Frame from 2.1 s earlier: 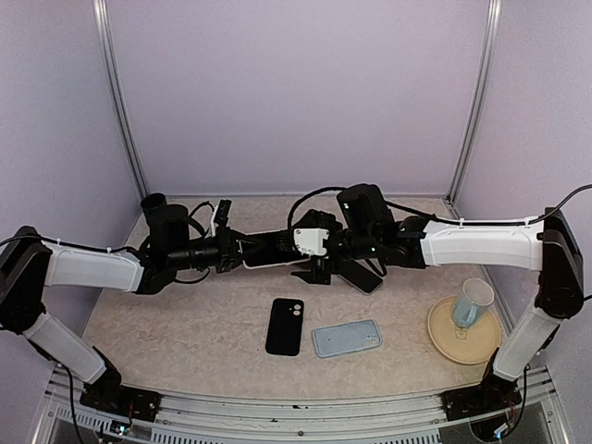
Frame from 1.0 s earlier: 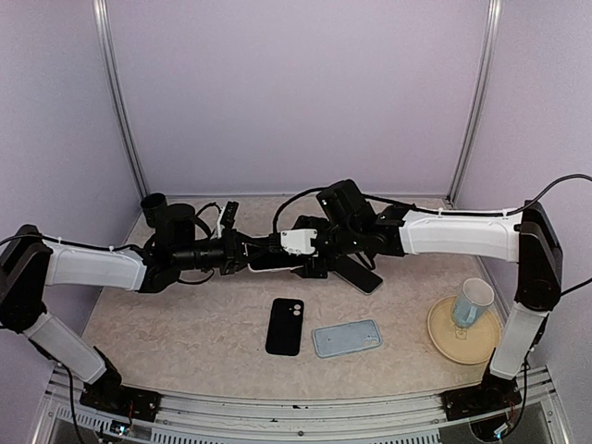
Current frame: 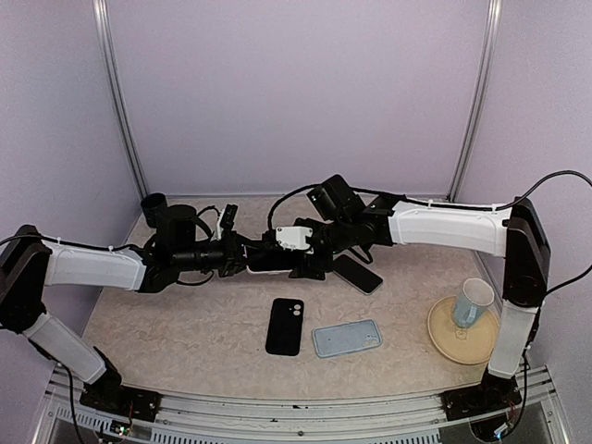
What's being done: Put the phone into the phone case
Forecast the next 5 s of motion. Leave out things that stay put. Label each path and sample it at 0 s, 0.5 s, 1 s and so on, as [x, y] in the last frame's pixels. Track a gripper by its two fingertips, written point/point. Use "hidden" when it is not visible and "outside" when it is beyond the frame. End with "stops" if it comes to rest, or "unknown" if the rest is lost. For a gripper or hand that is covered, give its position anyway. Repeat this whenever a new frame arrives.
phone in white case: [277, 256] [276, 255] [276, 256] [278, 258] [278, 260] [278, 260] [277, 259] [270, 253] [261, 245] [265, 238] [278, 234]
robot's left gripper: [267, 253]/[269, 252] [267, 252]/[268, 250] [267, 252]/[269, 250] [268, 254]/[270, 252] [268, 255]/[270, 253] [268, 255]/[270, 254] [268, 254]/[269, 252] [258, 248]/[260, 247] [244, 240]/[246, 238] [253, 233]/[254, 231] [270, 232]/[271, 230]
robot's right gripper: [290, 275]/[289, 242] [284, 275]/[286, 238] [278, 276]/[279, 237] [283, 281]/[279, 238] [287, 283]/[282, 244] [287, 279]/[284, 246] [287, 277]/[283, 244] [285, 269]/[286, 225] [286, 250]/[301, 208] [301, 240]/[319, 205] [299, 253]/[302, 211]

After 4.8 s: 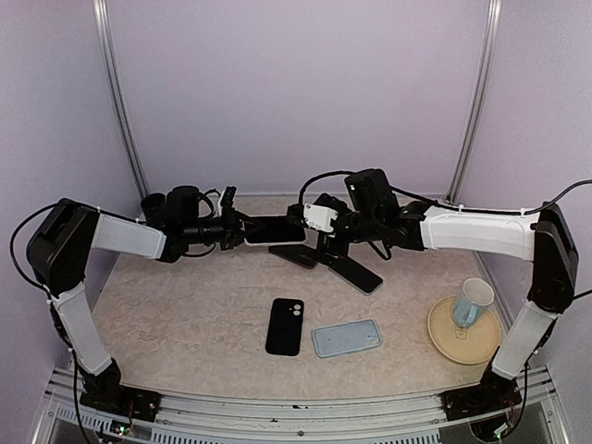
phone in white case: [275, 230] [284, 241] [289, 246] [289, 246] [289, 247] [321, 224] [359, 220] [394, 218] [396, 225] [397, 231] [397, 235]
robot's left gripper: [263, 228]/[264, 226] [277, 238]/[278, 236] [281, 242]/[282, 240] [281, 242]/[282, 240] [274, 239]/[280, 230] [246, 238]/[256, 223] [237, 244]/[249, 228] [231, 247]/[245, 231] [229, 248]/[244, 232] [222, 243]/[236, 227] [216, 240]/[231, 223]
robot's right gripper: [301, 254]/[309, 213] [292, 259]/[292, 218] [291, 267]/[292, 228] [291, 263]/[292, 233] [293, 264]/[294, 234] [323, 241]/[330, 215] [352, 227]/[369, 210] [382, 222]/[404, 216] [385, 230]/[408, 227] [386, 233]/[410, 231] [385, 231]/[413, 229]

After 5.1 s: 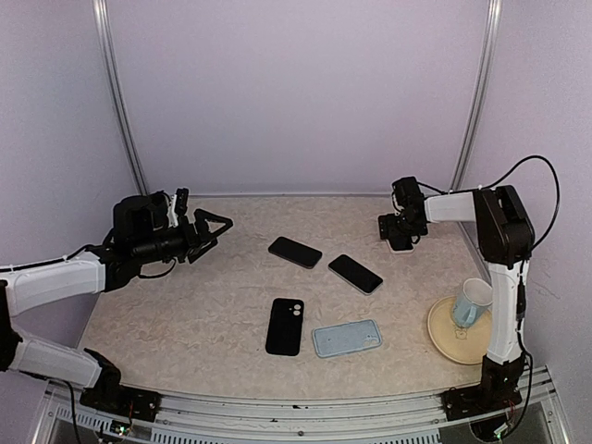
robot's left gripper: [216, 240]/[230, 222] [209, 253]/[225, 236] [209, 269]/[229, 256] [209, 278]/[231, 266] [210, 277]/[232, 265] [219, 278]/[241, 267] [223, 271]/[245, 260] [226, 267]/[248, 255] [228, 264]/[249, 252] [226, 269]/[247, 255] [229, 271]/[249, 256]
robot's right gripper: [385, 231]/[414, 228] [362, 211]/[392, 198] [332, 238]/[355, 215] [303, 259]/[319, 232] [297, 266]/[312, 241] [302, 267]/[317, 244] [298, 267]/[313, 245] [298, 263]/[310, 246] [299, 263]/[309, 247] [303, 270]/[313, 253] [299, 266]/[308, 246]

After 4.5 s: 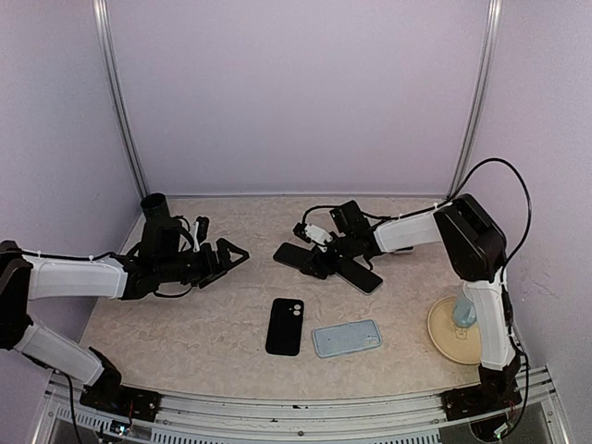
black phone with purple edge: [300, 258] [291, 259] [282, 261] [272, 271] [267, 277] [267, 277] [266, 274] [262, 270] [233, 257] [211, 251] [199, 254]
robot's left gripper: [226, 269]/[247, 255] [229, 271]/[249, 256] [236, 269]/[254, 255] [245, 270]/[258, 256] [255, 273]/[263, 263] [258, 272]/[262, 267] [260, 270]/[260, 269] [256, 265]/[257, 264] [230, 256]/[231, 255] [194, 247]/[196, 246] [188, 252]/[189, 251]
robot's right gripper: [303, 270]/[313, 253] [298, 265]/[308, 246] [292, 277]/[297, 253] [284, 289]/[286, 261] [280, 295]/[280, 265] [280, 294]/[279, 264] [280, 292]/[280, 262] [279, 288]/[279, 255] [278, 279]/[280, 236] [280, 289]/[281, 260] [283, 296]/[286, 277]

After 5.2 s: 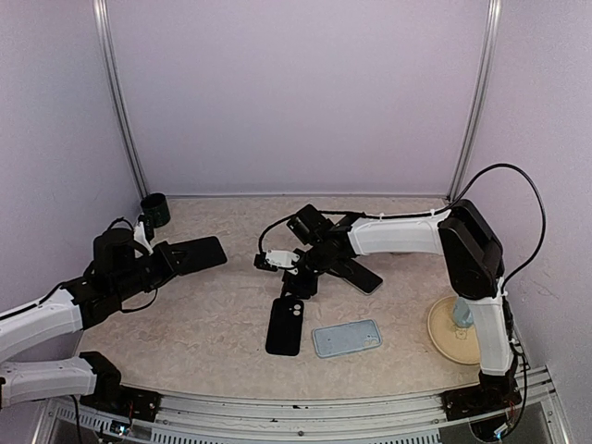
black phone with purple edge: [195, 255] [196, 255] [197, 256] [198, 257] [199, 259] [198, 262] [198, 262] [200, 263] [202, 264] stops
black phone case: [285, 327] [285, 327] [285, 327] [285, 326] [283, 323] [270, 304] [271, 284] [273, 278] stops
robot's left gripper: [187, 252]/[189, 251] [187, 252]/[189, 251] [190, 253]/[192, 252] [191, 254]/[192, 253] [191, 256]/[193, 255] [191, 259]/[193, 257] [192, 259]/[193, 258] [193, 260]/[194, 259] [194, 262]/[196, 261] [198, 263]/[199, 262] [201, 262]/[202, 261]
robot's right gripper: [284, 297]/[286, 281] [284, 298]/[286, 287] [284, 299]/[285, 289] [282, 302]/[284, 291] [281, 298]/[281, 298] [277, 276]/[277, 276] [295, 268]/[295, 268] [300, 266]/[300, 266] [297, 265]/[305, 265] [292, 262]/[306, 262] [292, 271]/[304, 271]

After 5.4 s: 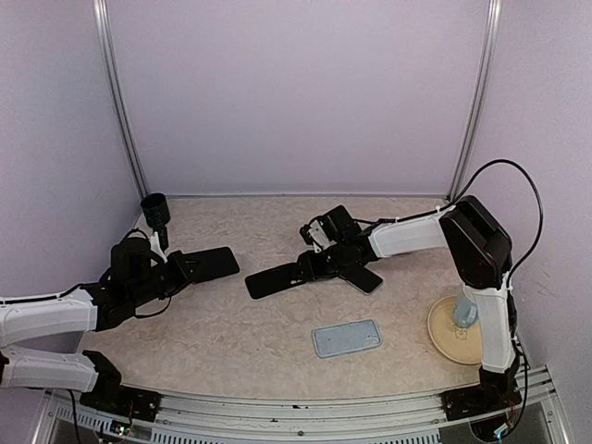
black phone with purple edge: [208, 265] [217, 264] [226, 264] [243, 264] [251, 268] [254, 276] stops
black phone case: [276, 280] [267, 284] [258, 287] stops
robot's left gripper: [201, 262]/[203, 261] [203, 264]/[205, 263] [218, 261]/[219, 260] [235, 259]/[237, 258] [243, 264]/[244, 263] [244, 270]/[246, 268] [246, 271]/[247, 269] [247, 272]/[248, 270] [248, 273]/[249, 271] stops
robot's right gripper: [294, 276]/[307, 274] [279, 287]/[291, 286] [283, 278]/[307, 266] [296, 262]/[317, 238] [289, 276]/[300, 247] [290, 286]/[298, 257] [292, 293]/[299, 267] [293, 285]/[299, 268] stops

